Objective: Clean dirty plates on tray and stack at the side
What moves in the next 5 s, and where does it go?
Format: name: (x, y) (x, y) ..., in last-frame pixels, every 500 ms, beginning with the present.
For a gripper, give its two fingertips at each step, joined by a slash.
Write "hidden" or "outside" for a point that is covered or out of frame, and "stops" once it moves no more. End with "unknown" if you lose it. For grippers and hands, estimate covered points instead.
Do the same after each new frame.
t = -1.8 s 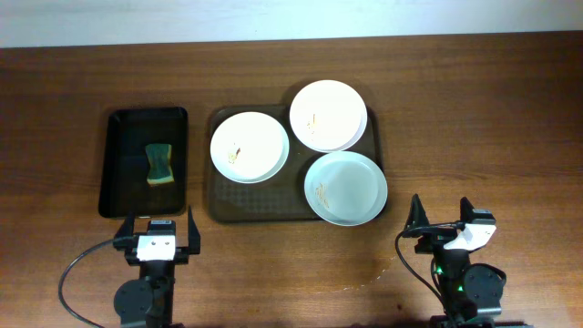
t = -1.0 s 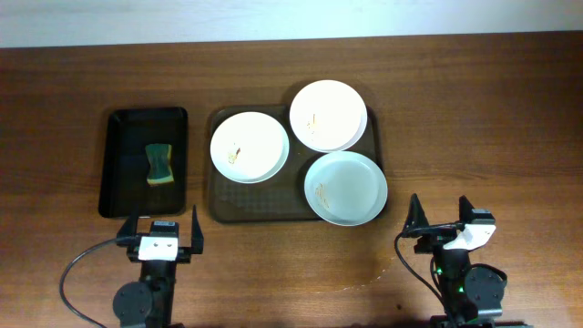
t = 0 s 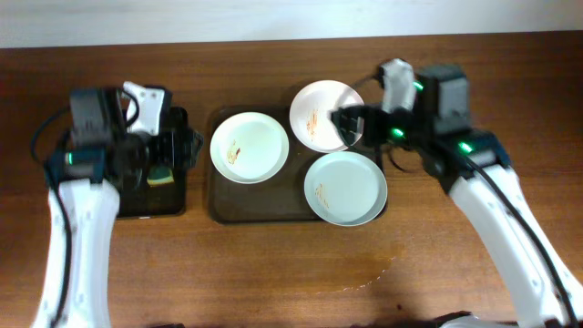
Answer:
green and yellow sponge: (159, 164) (159, 164) (159, 164) (159, 163) (156, 155) (188, 156) (231, 159) (236, 149) (243, 153) (234, 153) (215, 138)
cream white plate: (250, 147) (250, 147) (247, 154) (245, 160) stops
robot's left gripper: (152, 134)/(198, 139) (122, 132)/(170, 127) (102, 146)/(147, 133) (148, 163)/(168, 158) (152, 149)/(152, 149) (199, 138)/(199, 138) (238, 165)/(238, 165) (221, 160)/(221, 160) (228, 157)/(228, 157) (245, 140)/(245, 140) (249, 148)/(249, 148)
robot's right gripper: (332, 116)/(371, 109) (260, 144)/(287, 144) (277, 152)/(280, 152) (282, 162)/(282, 162) (281, 160)/(281, 160) stops

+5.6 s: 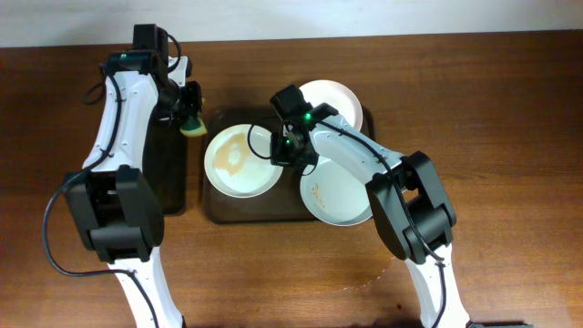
green and yellow sponge: (193, 120) (193, 120) (193, 120) (193, 120) (193, 120) (203, 121) (214, 121) (218, 127) (219, 139) (221, 151) (224, 161)
cream white plate: (243, 160) (264, 126) (285, 91) (274, 109) (420, 122) (422, 133) (424, 144) stops
pale blue plate: (342, 188) (342, 188) (342, 188) (342, 188) (342, 188) (342, 188) (342, 188) (324, 182) (287, 169) (257, 160) (255, 165)
robot's left gripper: (193, 111)/(193, 111) (193, 111)/(193, 111) (193, 111)/(193, 111) (193, 111)/(193, 111) (193, 111)/(193, 111) (193, 110)/(193, 110) (217, 109)/(217, 109) (220, 110)/(220, 110) (218, 108)/(218, 108) (240, 150)/(240, 150) (233, 138)/(233, 138)
robot's right gripper: (278, 162)/(279, 162) (313, 123)/(314, 123) (312, 105)/(312, 105) (308, 116)/(308, 116) (462, 129)/(462, 129) (461, 157)/(471, 163) (400, 164)/(419, 171) (359, 203)/(359, 203) (283, 172)/(294, 174) (294, 170)/(295, 170) (291, 168)/(292, 168)

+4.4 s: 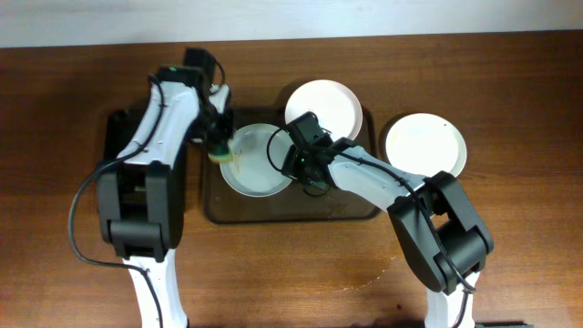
green and yellow sponge: (220, 149) (223, 159) (226, 170) (229, 176) (236, 164) (220, 131) stops
pale blue plate: (258, 159) (256, 164) (254, 169) (253, 171) (254, 162) (255, 161) (299, 136) (328, 119) (389, 134) (425, 147) (425, 147)
pinkish white plate: (324, 116) (324, 116) (324, 116) (324, 116) (324, 116) (324, 116) (324, 116) (324, 116) (324, 116) (324, 116) (297, 156)
robot's left gripper: (222, 136)/(222, 136) (237, 133)/(237, 133) (254, 154)/(254, 154) (248, 166)/(248, 166) (241, 164)/(241, 164) (214, 119)/(214, 119) (215, 115)/(215, 115) (218, 113)/(218, 113) (219, 113)/(219, 113) (219, 113)/(219, 113) (219, 119)/(219, 119)
robot's right gripper: (294, 170)/(294, 170) (292, 168)/(292, 168) (292, 169)/(293, 169) (291, 170)/(292, 170) (290, 169)/(290, 169) (289, 167)/(294, 169) (350, 147)/(350, 147) (362, 131)/(363, 131) (465, 134)/(465, 134) (350, 109)/(369, 119) (305, 173)/(320, 176)

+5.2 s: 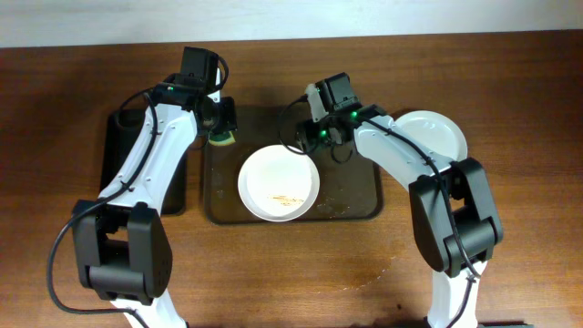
green and yellow sponge: (221, 132) (222, 133) (231, 140) (256, 149) (250, 154) (243, 156) (223, 107) (206, 125) hidden hidden hidden
pinkish white plate: (279, 183) (260, 171) (272, 141) (271, 146) (268, 152) (267, 154) (288, 145) (324, 108) (365, 116) (423, 132) (426, 147)
robot's left gripper: (219, 119)/(219, 119) (219, 119)/(219, 119) (229, 133)/(229, 133) (271, 137)/(271, 137) (254, 159)/(254, 159) (240, 148)/(240, 148) (229, 102)/(229, 102) (212, 117)/(212, 117) (126, 165)/(168, 158) (184, 102)/(231, 103) (184, 102)/(231, 103)
robot's right gripper: (295, 138)/(314, 132) (292, 159)/(293, 159) (310, 148)/(311, 149) (306, 151)/(307, 151) (303, 152)/(303, 152) (302, 154)/(302, 154) (324, 146)/(324, 146) (346, 113)/(346, 113) (345, 127)/(345, 127) (471, 149)/(471, 150) (491, 184)/(558, 198)

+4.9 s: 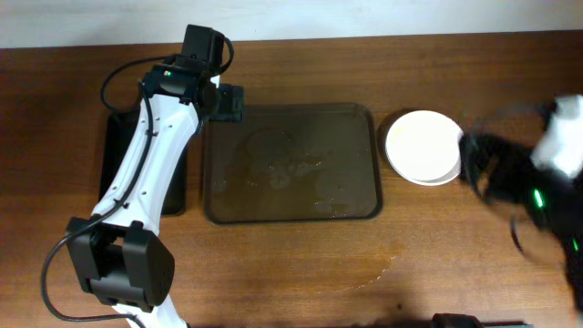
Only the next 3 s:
robot's left gripper: (184, 102)/(231, 103) (184, 102)/(231, 103) (184, 102)/(231, 103) (156, 70)/(213, 71) (119, 192)/(178, 192) (143, 203)/(195, 210) (143, 203)/(195, 210)
robot's right gripper: (459, 136)/(515, 151) (458, 176)/(510, 185) (425, 194)/(469, 200) stops

